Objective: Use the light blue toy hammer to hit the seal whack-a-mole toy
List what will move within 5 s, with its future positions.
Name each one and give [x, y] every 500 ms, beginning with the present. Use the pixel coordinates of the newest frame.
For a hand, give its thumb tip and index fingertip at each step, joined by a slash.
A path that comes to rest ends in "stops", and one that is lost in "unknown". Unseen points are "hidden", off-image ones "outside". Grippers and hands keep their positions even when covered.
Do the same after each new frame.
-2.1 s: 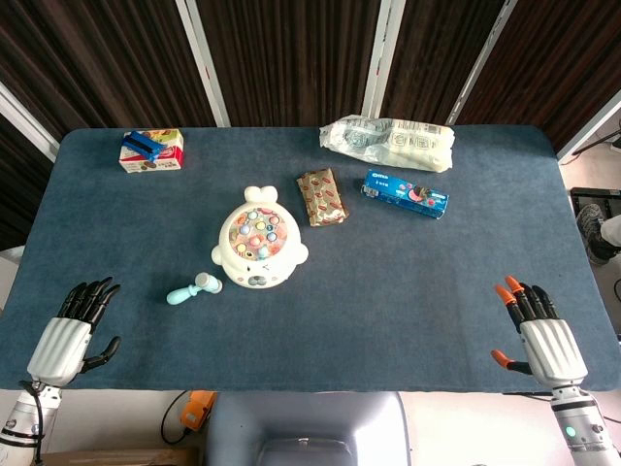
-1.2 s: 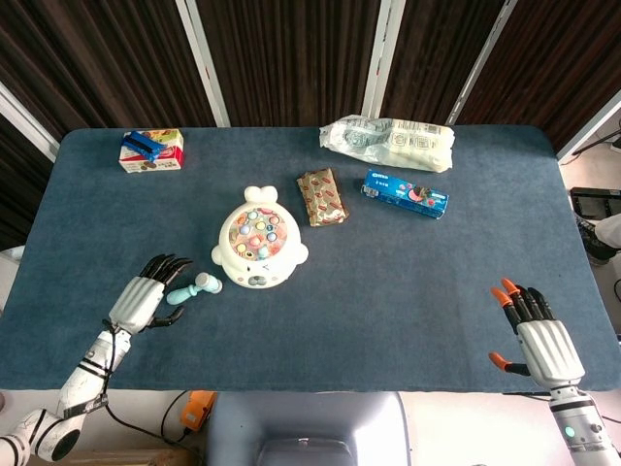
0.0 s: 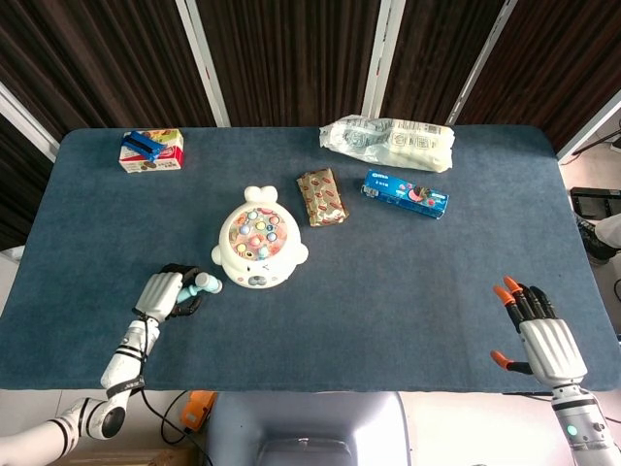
light blue toy hammer: [196, 288] [196, 289] [197, 290] [196, 288] [193, 284] [189, 276] [192, 262] [216, 239] [241, 225] [241, 225] [239, 231]
left robot hand: [200, 296]/[200, 271] [202, 295]/[202, 272] [203, 293]/[203, 272] [202, 292]/[201, 272] [198, 287]/[198, 268] [193, 280]/[193, 261] [196, 267]/[195, 247] [220, 245]/[220, 224] [244, 231]/[244, 211] [245, 231]/[244, 211] [243, 238]/[241, 218]

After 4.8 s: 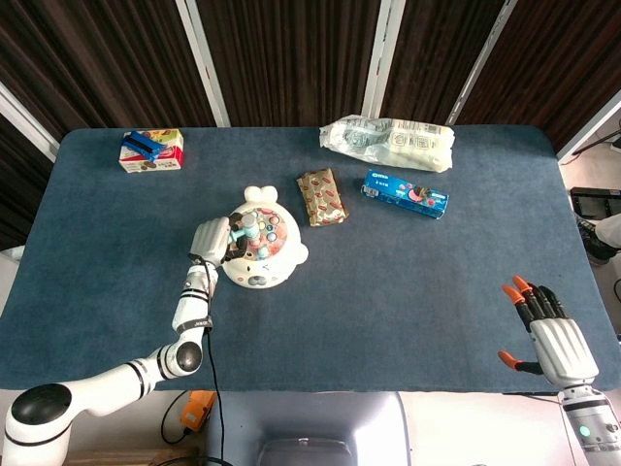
light blue toy hammer: [240, 230] [239, 233] [233, 228] [231, 224] [218, 236] [183, 259] [177, 276] [177, 281] [175, 283] stops
left robot hand: [244, 237]/[242, 217] [243, 239]/[241, 219] [237, 233]/[235, 213] [235, 230]/[233, 210] [222, 242]/[221, 221] [186, 265]/[185, 245] [180, 281]/[180, 261] [180, 285]/[181, 266] [179, 288]/[182, 269] [178, 288]/[182, 269] [182, 291]/[181, 263]
right robot hand: [499, 351]/[504, 285] [499, 351]/[503, 285] [501, 351]/[505, 285] [501, 350]/[506, 284] [499, 352]/[503, 286] [491, 355]/[493, 289] stops

